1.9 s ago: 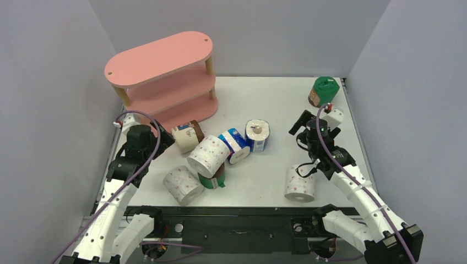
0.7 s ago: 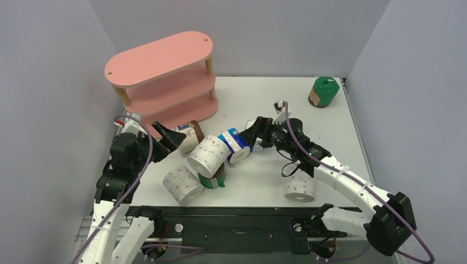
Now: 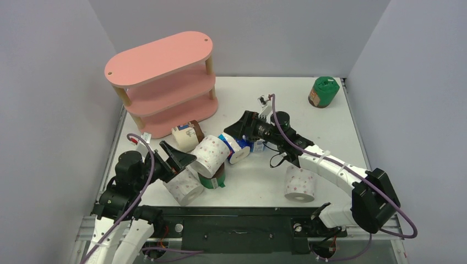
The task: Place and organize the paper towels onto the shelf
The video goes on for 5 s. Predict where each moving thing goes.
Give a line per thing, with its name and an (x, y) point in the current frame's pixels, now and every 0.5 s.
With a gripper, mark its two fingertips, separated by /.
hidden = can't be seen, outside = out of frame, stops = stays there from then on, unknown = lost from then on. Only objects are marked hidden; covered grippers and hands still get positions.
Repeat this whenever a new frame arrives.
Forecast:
white dotted paper roll: (209, 155) (209, 155) (211, 155) (207, 152) (207, 150) (205, 146) (194, 129) (197, 117) (241, 146) hidden (245, 179)
robot's left gripper: (184, 166)/(196, 156) (192, 166)/(201, 156) (200, 166)/(210, 155) (198, 161)/(208, 151) (202, 157)/(206, 153) (200, 157)/(204, 153) (190, 140)/(195, 138) (178, 116)/(186, 115) (245, 149)/(252, 155) (243, 174)/(249, 180) (245, 183)/(249, 190)
robot's right gripper: (224, 130)/(237, 130) (217, 137)/(230, 135) (217, 137)/(230, 136) (219, 147)/(232, 144) (221, 150)/(234, 147) (226, 149)/(240, 144) (237, 141)/(252, 137) (249, 141)/(266, 136) (279, 135)/(299, 138) (296, 138)/(317, 146) (296, 138)/(318, 146)

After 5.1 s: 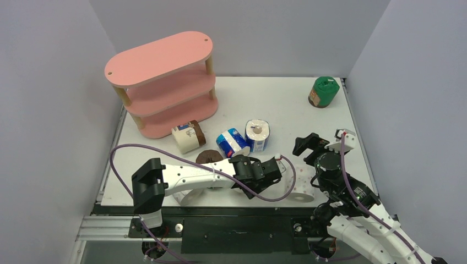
white dotted paper roll: (245, 179) (245, 179) (245, 179) (245, 179) (245, 179) (245, 179) (245, 179) hidden hidden (163, 109) (160, 109)
robot's left gripper: (244, 182)/(250, 191) (243, 176)/(254, 192) (246, 177)/(257, 191) (246, 180)/(255, 192) (246, 180)/(255, 192) (247, 182)/(254, 192) (248, 184)/(252, 190) (234, 154)/(239, 159) (183, 106)/(190, 108) (161, 101)/(168, 102) (159, 101)/(166, 101)
robot's right gripper: (297, 138)/(319, 146) (299, 139)/(320, 147) (298, 140)/(319, 148) (297, 142)/(318, 150) (297, 142)/(318, 150) (296, 142)/(316, 149) (296, 142)/(316, 149) (296, 142)/(316, 149) (295, 141)/(316, 147) (291, 139)/(312, 144) (289, 139)/(310, 143)

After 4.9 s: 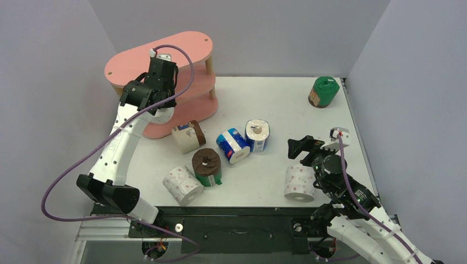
white dotted paper roll: (161, 109) (153, 106) (147, 104) (147, 104) (152, 106) (153, 106) (151, 100) (151, 100) (151, 100) (153, 98) (158, 94)
robot's left gripper: (160, 101)/(167, 101) (151, 97)/(158, 96) (146, 95)/(153, 93) (143, 93)/(152, 90) (140, 92)/(157, 87) (134, 91)/(159, 84) (129, 111)/(155, 102) (139, 123)/(163, 115) (133, 122)/(155, 112) (140, 116)/(161, 107) (147, 107)/(167, 100)

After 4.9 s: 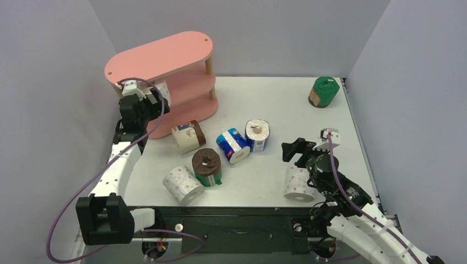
white dotted paper roll: (156, 95) (169, 87) (172, 85) (172, 85) (172, 85) (180, 81) (187, 77) (190, 75) stops
robot's left gripper: (146, 107)/(166, 100) (162, 99)/(183, 95) (157, 98)/(179, 93) (151, 97)/(172, 91) (160, 93)/(181, 92) (168, 89)/(187, 91) (180, 85)/(199, 89) (189, 84)/(208, 88) (194, 85)/(213, 90) (195, 98)/(217, 100) (188, 134)/(211, 131)
robot's right gripper: (283, 143)/(304, 146) (281, 144)/(301, 146) (280, 143)/(301, 146) (280, 142)/(301, 145) (280, 143)/(300, 146) (280, 144)/(300, 146) (280, 144)/(300, 146) (280, 144)/(300, 146) (280, 143)/(301, 146) (280, 140)/(301, 143) (269, 143)/(289, 146)

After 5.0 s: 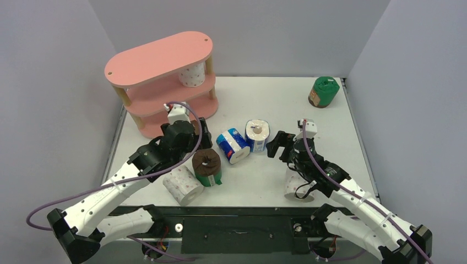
robot's left gripper: (186, 137)/(210, 134) (169, 150)/(191, 142) (154, 162)/(172, 147) (145, 164)/(162, 147) (139, 165)/(156, 147) (137, 165)/(154, 148) (137, 165)/(154, 147) (138, 167)/(155, 149) stops
robot's right gripper: (268, 144)/(288, 147) (254, 151)/(272, 151) (218, 166)/(233, 166) (189, 185)/(201, 188) (186, 187)/(195, 193) (180, 188)/(189, 197) (180, 187)/(188, 197) (181, 186)/(190, 196) (184, 185)/(190, 191) stops

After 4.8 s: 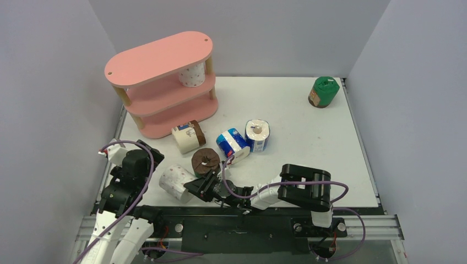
white dotted paper roll: (178, 182) (183, 181) (215, 163) (255, 155) (259, 166) (249, 177) hidden (239, 178) stops
robot's left gripper: (140, 168)/(156, 150) (140, 168)/(156, 150) (135, 162)/(152, 143) (139, 158)/(156, 140) (152, 161)/(168, 145) (161, 161)/(178, 148) (162, 162)/(179, 150) (160, 162)/(176, 150) (191, 172)/(209, 168) (214, 182)/(238, 180) (213, 178)/(234, 170)
robot's right gripper: (184, 185)/(187, 188) (191, 185)/(194, 187) (214, 175)/(218, 175) (269, 159)/(276, 157) (256, 176)/(261, 172) (243, 186)/(246, 181) (237, 190)/(244, 180) (243, 169)/(265, 158) (256, 165)/(277, 164) (261, 160)/(281, 161) (263, 162)/(283, 164)

